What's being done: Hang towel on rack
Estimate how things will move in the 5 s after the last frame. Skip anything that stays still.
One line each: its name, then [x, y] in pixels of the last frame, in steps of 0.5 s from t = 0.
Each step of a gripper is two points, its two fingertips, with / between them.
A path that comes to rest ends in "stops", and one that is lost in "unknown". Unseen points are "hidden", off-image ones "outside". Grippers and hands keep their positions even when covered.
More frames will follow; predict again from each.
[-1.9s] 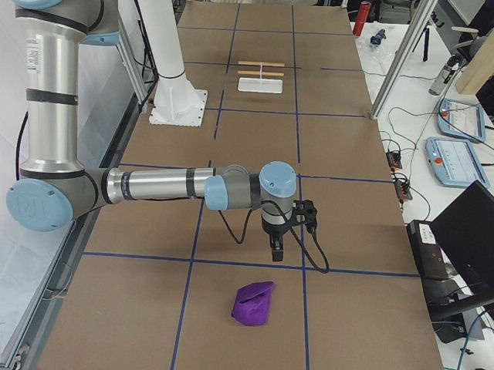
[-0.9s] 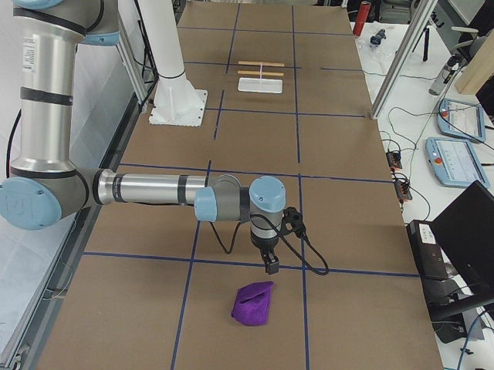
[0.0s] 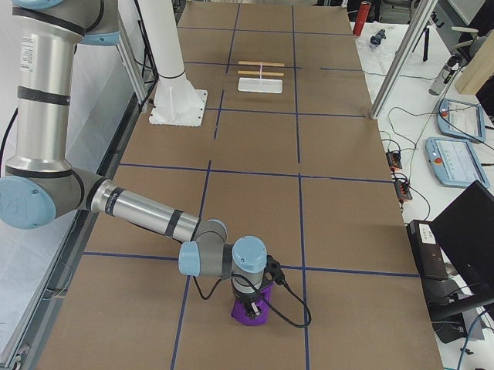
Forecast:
purple towel: [253, 303] [257, 296] [266, 280] [289, 225] [302, 147] [290, 112] [279, 79] [278, 75] [276, 71] [275, 72] [273, 75]
right gripper: [255, 318]/[250, 313] [258, 304]/[255, 301] [272, 275]/[269, 272] [293, 216]/[290, 214] [305, 135]/[302, 133] [292, 101]/[289, 99] [279, 68]/[276, 67] [278, 63]/[275, 63] [277, 59]/[273, 58] [276, 59]/[272, 59] [276, 66]/[272, 65]
left gripper: outside outside outside outside outside outside [292, 37]/[292, 34] [288, 47]/[288, 43] [284, 57]/[283, 53] [281, 59]/[280, 56] [279, 60]/[278, 57]

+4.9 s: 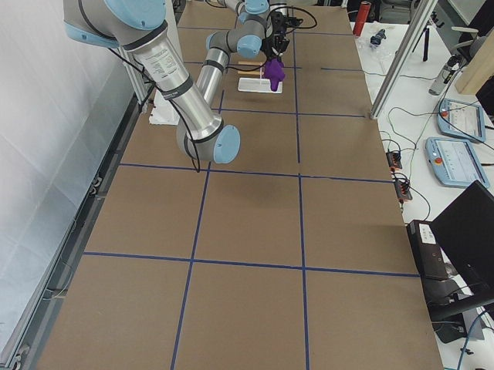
purple towel: [274, 72] [268, 83] [266, 81] [266, 72] [266, 71] [266, 73] stops
right gripper: [275, 60]/[272, 59] [278, 83]/[273, 83] [285, 106]/[280, 106] [294, 127]/[288, 130] [298, 149]/[291, 152] [300, 170]/[292, 174] [301, 192]/[292, 195] [288, 241]/[279, 243] [278, 263]/[271, 263] [272, 269]/[267, 267] [267, 273]/[264, 269]
left gripper: [279, 60]/[279, 57] [277, 59]/[276, 57] [275, 53]/[274, 52] [272, 45]/[271, 44] [273, 42]/[272, 41] [274, 41]/[274, 39] [276, 40]/[276, 37] [279, 17]/[279, 15] outside outside outside

